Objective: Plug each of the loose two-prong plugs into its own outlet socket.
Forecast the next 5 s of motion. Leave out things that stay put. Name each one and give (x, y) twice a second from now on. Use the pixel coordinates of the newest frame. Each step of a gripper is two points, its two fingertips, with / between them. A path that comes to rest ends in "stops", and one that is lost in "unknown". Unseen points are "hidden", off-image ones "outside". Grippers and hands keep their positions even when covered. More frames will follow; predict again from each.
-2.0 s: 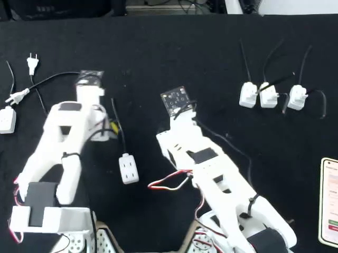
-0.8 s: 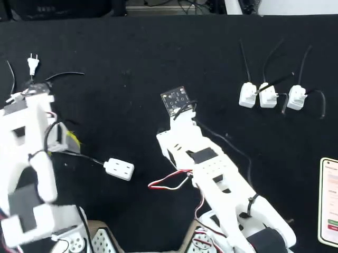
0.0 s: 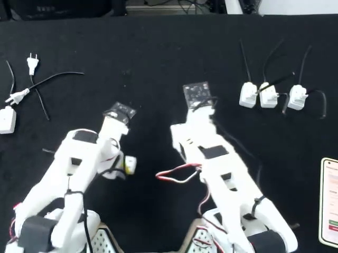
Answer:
white outlet socket with black cord: (123, 164) (122, 150) stops
left gripper: (127, 172)/(112, 163) (130, 161)/(113, 154) (89, 134)/(72, 133) (49, 112)/(31, 115) (40, 95)/(23, 99) (30, 90)/(16, 94) (31, 94)/(17, 97) (25, 93)/(16, 95) (16, 76)/(8, 79) (44, 94)/(36, 95) (26, 148)/(12, 152)

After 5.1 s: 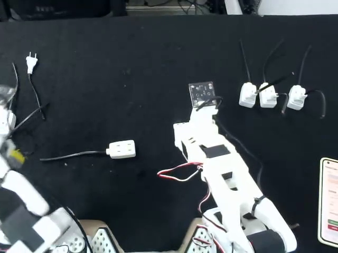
white two-prong plug with black cord: hidden (1, 146) (1, 146) (1, 146) hidden hidden hidden hidden (145, 166) stops
left gripper: (23, 159)/(7, 163) outside (10, 149)/(0, 156) (10, 149)/(0, 156) (5, 144)/(0, 149) (5, 148)/(0, 152) (49, 149)/(43, 151) (103, 150)/(97, 148) (158, 151)/(151, 146) (128, 146)/(117, 142) (100, 143)/(91, 143)
right gripper: (189, 130)/(200, 128) (189, 130)/(200, 128) (189, 130)/(200, 128) (189, 130)/(200, 128) (189, 130)/(200, 128) (189, 130)/(200, 128) (188, 127)/(201, 126) (187, 123)/(203, 123) (186, 119)/(205, 121) (176, 127)/(194, 125) (157, 148)/(170, 137)

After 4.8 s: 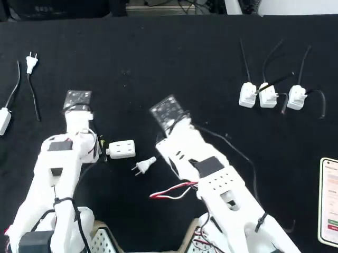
left gripper: (104, 144)/(93, 143) (96, 142)/(87, 142) (87, 141)/(79, 143) (78, 141)/(70, 144) (67, 141)/(61, 145) (61, 141)/(55, 146) stops
right gripper: (160, 138)/(177, 130) (152, 162)/(160, 148) (152, 167)/(155, 151) (150, 168)/(150, 152) (145, 166)/(145, 151) (143, 168)/(143, 154) (144, 175)/(145, 159) (145, 175)/(146, 161) (145, 174)/(146, 162) (144, 175)/(145, 165) (147, 175)/(147, 167)

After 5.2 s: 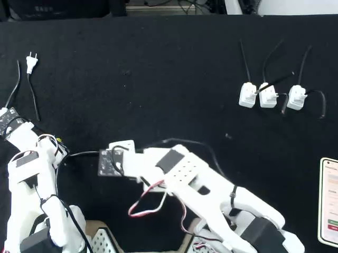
left gripper: (61, 141)/(55, 146) (61, 141)/(55, 146) (61, 141)/(55, 146) (61, 141)/(55, 146) (61, 141)/(55, 146) (61, 141)/(55, 146) (61, 141)/(55, 146) (61, 141)/(55, 146) (61, 141)/(55, 146) (62, 140)/(56, 145) (66, 137)/(58, 141)
right gripper: (148, 176)/(149, 167) (147, 182)/(148, 174) (146, 189)/(147, 180) (145, 183)/(147, 174) (145, 176)/(147, 168) (147, 168)/(149, 160) (149, 160)/(152, 152) (147, 162)/(150, 154) (148, 162)/(151, 154) (144, 158)/(148, 150) (140, 153)/(144, 145)

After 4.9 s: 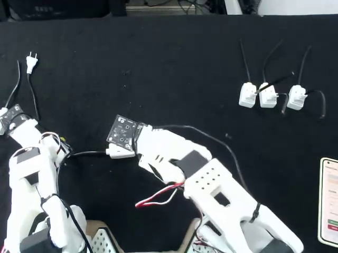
left gripper: (63, 139)/(57, 143) (78, 128)/(62, 133) (91, 126)/(70, 131) (101, 131)/(80, 132) (104, 133)/(83, 132) (102, 133)/(82, 132) (103, 133)/(83, 132) (104, 132)/(84, 132) (93, 133)/(74, 135) (88, 134)/(72, 136) (96, 136)/(83, 137)
right gripper: (142, 154)/(145, 146) (135, 149)/(140, 141) (123, 159)/(127, 152) (120, 166)/(124, 158) (118, 168)/(121, 160) (118, 167)/(121, 159) (119, 166)/(123, 158) (120, 165)/(123, 157) (125, 156)/(130, 148) (130, 152)/(136, 145) (134, 159)/(140, 153)

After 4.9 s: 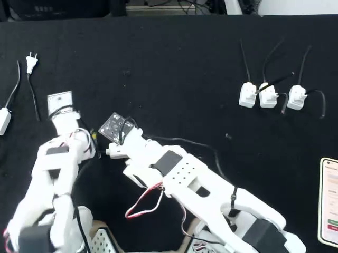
white outlet socket with black cord: (122, 150) (122, 150) (123, 151) (123, 151) (123, 152) (123, 152) (123, 151) (122, 150) (124, 150) (135, 149) (141, 148)
left gripper: (95, 135)/(82, 137) (99, 138)/(89, 139) (106, 151)/(96, 150) (103, 151)/(91, 150) (93, 148)/(80, 148) (88, 143)/(74, 144) (92, 145)/(78, 145) (100, 150)/(87, 149) (109, 153)/(97, 152) (118, 147)/(106, 145) (111, 148)/(99, 146)
right gripper: (133, 160)/(139, 154) (138, 155)/(144, 149) (141, 150)/(147, 144) (139, 144)/(146, 138) (132, 139)/(138, 133) (126, 144)/(132, 138) (132, 144)/(138, 138) (145, 139)/(152, 134) (156, 135)/(163, 130) (162, 134)/(170, 129) (161, 135)/(168, 131)

